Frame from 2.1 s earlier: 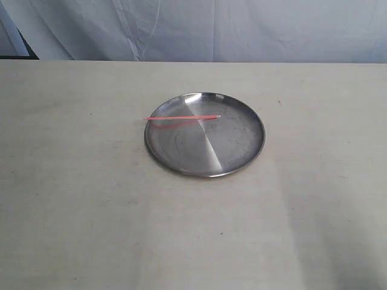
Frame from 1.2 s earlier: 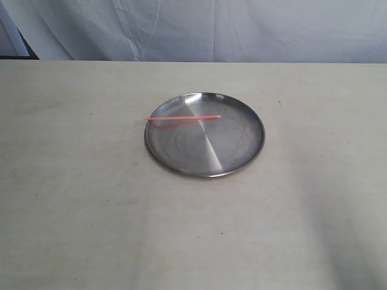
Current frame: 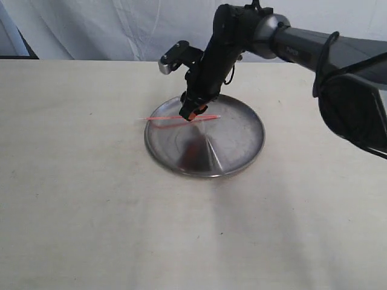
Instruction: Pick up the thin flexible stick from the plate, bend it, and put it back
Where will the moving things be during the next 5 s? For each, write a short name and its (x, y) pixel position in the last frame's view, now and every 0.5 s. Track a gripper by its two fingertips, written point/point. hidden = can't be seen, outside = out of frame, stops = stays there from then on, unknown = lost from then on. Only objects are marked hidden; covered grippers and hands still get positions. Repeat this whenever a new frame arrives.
thin orange glow stick: (180, 118) (180, 118) (177, 113) (172, 104) (167, 107) (162, 118) (82, 150) (112, 136) (131, 139) (134, 140) (113, 137)
robot's left gripper: outside outside outside outside outside outside outside outside (114, 130)/(126, 128) (120, 118)/(129, 95) (125, 103)/(125, 103)
robot's right gripper: (186, 118)/(195, 106) (185, 120)/(193, 107) (189, 123)/(192, 117) (179, 117)/(180, 116) (171, 107)/(172, 106) (167, 127)/(168, 126) (91, 164)/(92, 163) (119, 150)/(120, 149) (149, 169)/(150, 168) (146, 154)/(147, 153) (121, 155)/(122, 155)

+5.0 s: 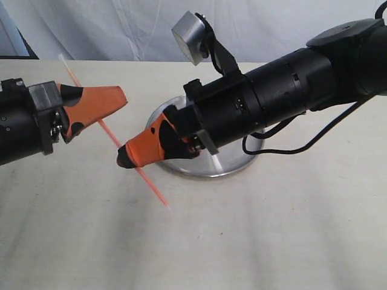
thin orange glow stick: (113, 137) (117, 138) (116, 135) (117, 139) (119, 144) (118, 141) (110, 131) (96, 106) (96, 109) (97, 108) (96, 103)
robot's left gripper: (125, 103)/(125, 103) (132, 100)/(132, 100) (134, 91)/(135, 90) (135, 107)/(135, 107) (136, 110)/(136, 110) (137, 111)/(138, 110) (131, 100)/(132, 99) (134, 99)/(135, 97) (135, 105)/(135, 105) (139, 101)/(139, 101) (135, 102)/(135, 102)
robot's right gripper: (121, 155)/(122, 155) (128, 164)/(129, 163) (99, 180)/(116, 168) (102, 193)/(103, 192) (104, 191)/(105, 190) (95, 203)/(96, 202) (102, 184)/(103, 183) (76, 152)/(77, 151) (76, 152)/(78, 151) (105, 175)/(106, 174) (96, 196)/(97, 195)

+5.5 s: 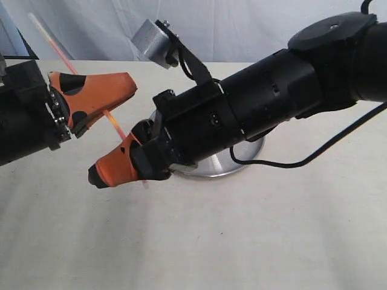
thin orange glow stick: (96, 97) (95, 97) (102, 137) (106, 152) (108, 150) (132, 139) (170, 127) (199, 117) (198, 118) (203, 129) (203, 129)
robot's left gripper: (129, 83)/(129, 82) (129, 78)/(130, 77) (123, 72)/(124, 69) (112, 60)/(112, 58) (114, 60)/(114, 60) (104, 25)/(104, 25) (99, 94)/(114, 83) (60, 116)/(61, 116) (45, 116)/(45, 116) stops
robot's right gripper: (91, 181)/(92, 180) (101, 188)/(102, 187) (111, 204)/(112, 203) (117, 233)/(118, 232) (117, 224)/(118, 222) (140, 205)/(141, 204) (172, 183)/(173, 182) (206, 147)/(207, 147) (204, 139)/(210, 136) (210, 123)/(213, 122) (228, 64)/(228, 64)

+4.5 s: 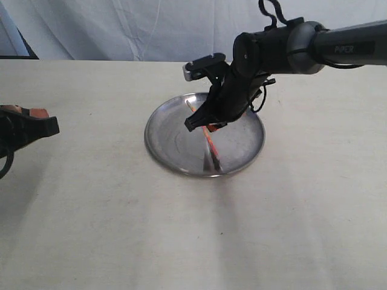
robot's left gripper: (45, 117)/(45, 117) (45, 116)/(45, 116) outside outside outside stops
robot's right gripper: (209, 128)/(214, 125) (227, 65)/(227, 65) (243, 31)/(244, 30) (250, 46)/(250, 46) (271, 19)/(271, 19) outside (321, 18)/(321, 18) outside outside stops

